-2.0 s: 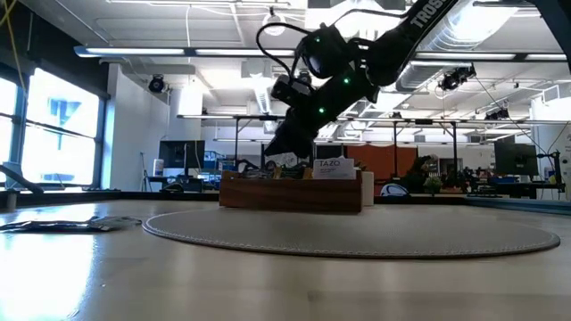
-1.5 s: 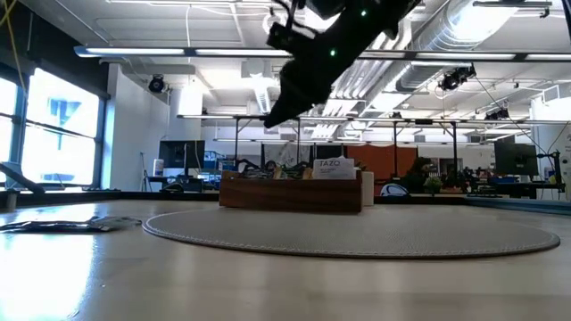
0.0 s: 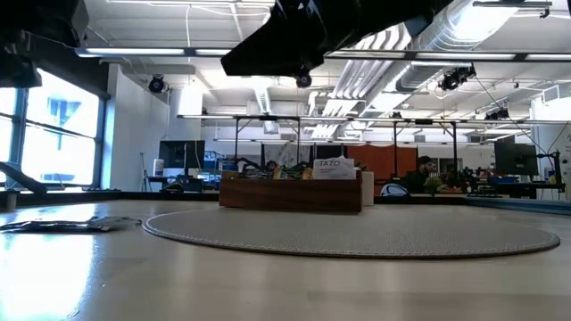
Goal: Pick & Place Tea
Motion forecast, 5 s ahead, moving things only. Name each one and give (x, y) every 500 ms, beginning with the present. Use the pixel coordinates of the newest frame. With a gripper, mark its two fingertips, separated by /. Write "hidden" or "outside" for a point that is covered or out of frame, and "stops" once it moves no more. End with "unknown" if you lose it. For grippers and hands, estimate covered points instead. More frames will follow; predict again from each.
dark foil tea packet: hidden hidden hidden hidden hidden (22, 235) (80, 244) (114, 250) stops
robot's left gripper: outside outside outside outside (21, 215)/(6, 213) outside outside (128, 209)/(125, 192) (97, 145)/(64, 133) (16, 171)/(9, 170) (13, 242)/(13, 242)
robot's right gripper: (225, 64)/(227, 70) (216, 40)/(217, 50) (218, 46)/(219, 57) (220, 51)/(221, 62) (220, 52)/(222, 63) (220, 52)/(222, 63) (221, 54)/(223, 65) (265, 90)/(262, 106) (230, 126)/(242, 145) (212, 186)/(228, 202) (211, 201)/(228, 215)

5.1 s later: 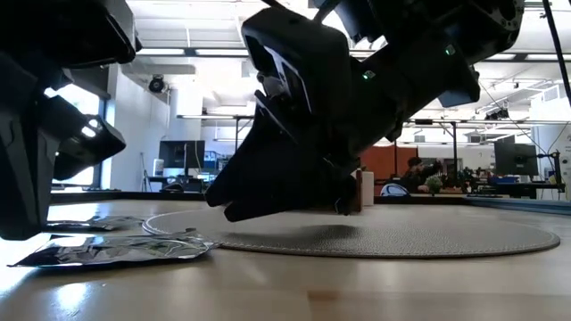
dark foil tea packet: (114, 250) (146, 249) (173, 237) (182, 234) (183, 233) (187, 230) (191, 228) (216, 197) (241, 167) (256, 151) (256, 158)
robot's left gripper: (18, 236)/(18, 236) (77, 275)/(77, 275) (154, 268)/(154, 268) (148, 272)/(148, 272) (186, 262)/(186, 262) (198, 259)/(198, 259) (205, 245)/(205, 245) (193, 107)/(193, 107) (169, 48)/(169, 48) (166, 57)/(166, 57) (168, 56)/(168, 56)
robot's right gripper: (209, 198)/(226, 213) (206, 194)/(223, 212) (219, 214)/(235, 228) (222, 214)/(238, 224) (220, 214)/(236, 227) (222, 213)/(233, 221) (228, 213)/(228, 213) (232, 98)/(232, 98) (260, 114)/(260, 114) (266, 134)/(266, 134) (268, 153)/(268, 153)

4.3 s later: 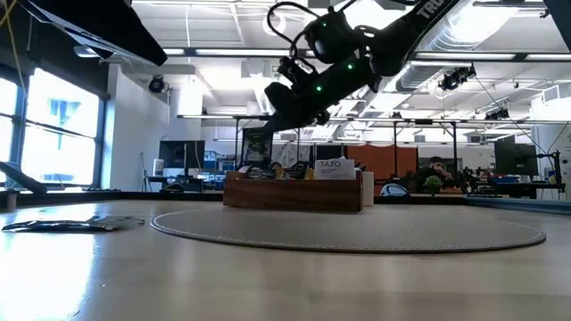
dark foil tea packet: (256, 148) (256, 155) (257, 163) (257, 170) (257, 183) stops
dark foil tea packet: (73, 224) (73, 224) (73, 224) (73, 224) (73, 224) (73, 224) (73, 224) (73, 224) (76, 224) (82, 224) (87, 220)
robot's left gripper: (165, 57)/(165, 57) (168, 56)/(168, 56) (168, 56)/(168, 56) (168, 56)/(168, 56) (168, 56)/(168, 56) (128, 96)/(128, 96) (46, 191)/(46, 191) (56, 209)/(56, 209) (118, 193)/(100, 192) (108, 225)/(85, 234) (98, 240)/(92, 243)
robot's right gripper: (263, 129)/(263, 129) (264, 153)/(264, 153) (263, 148)/(263, 148) (265, 154)/(266, 154) (260, 152)/(268, 150) (222, 131)/(231, 133) (212, 119)/(221, 123) (218, 129)/(226, 132) (230, 146)/(237, 147) stops

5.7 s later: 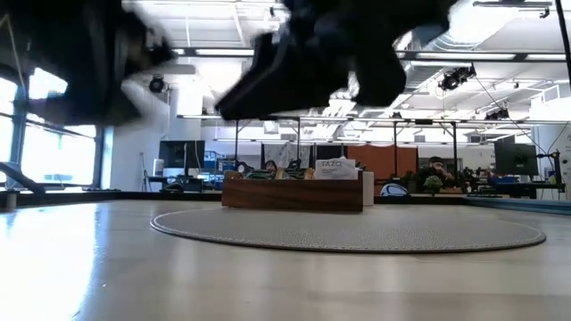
dark foil tea packet: (80, 109) hidden hidden hidden hidden hidden hidden hidden (230, 26) (244, 93) (253, 159)
robot's left gripper: (97, 119)/(96, 119) outside outside outside outside outside outside outside outside outside outside
robot's right gripper: (223, 118)/(217, 112) outside outside outside outside outside outside outside (235, 2)/(235, 2) (246, 74)/(246, 74) (259, 140)/(259, 140)

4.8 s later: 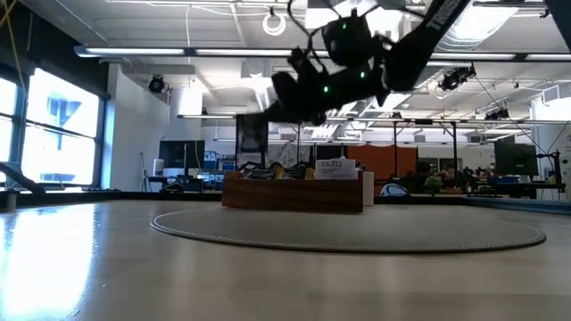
dark foil tea packet: (252, 134) (255, 165) (256, 173) stops
robot's left gripper: outside outside outside outside outside outside outside (123, 41)/(116, 23) outside (121, 20)/(105, 1) (129, 37)/(117, 21)
robot's right gripper: (256, 113)/(256, 113) (263, 150)/(263, 150) (262, 156)/(264, 156) (256, 136)/(262, 138) (281, 41)/(285, 48) outside (393, 12)/(393, 24) outside/(440, 9) (457, 27)/(449, 39) (450, 41)/(444, 50) (451, 32)/(446, 40)

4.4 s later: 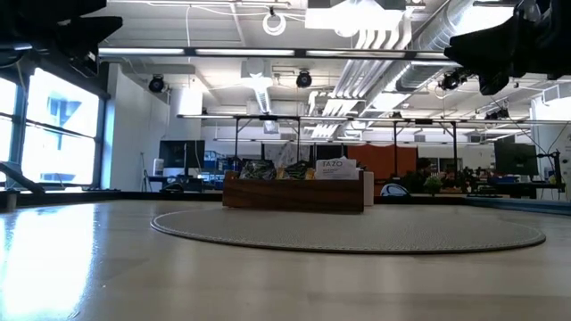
robot's left gripper: (121, 18)/outside (125, 29)/(112, 13) (136, 69)/(125, 57) stops
robot's right gripper: (450, 43)/(444, 52) (451, 31)/(446, 40) (449, 39)/(445, 46) (449, 57)/(443, 65) (449, 79)/(443, 87) stops

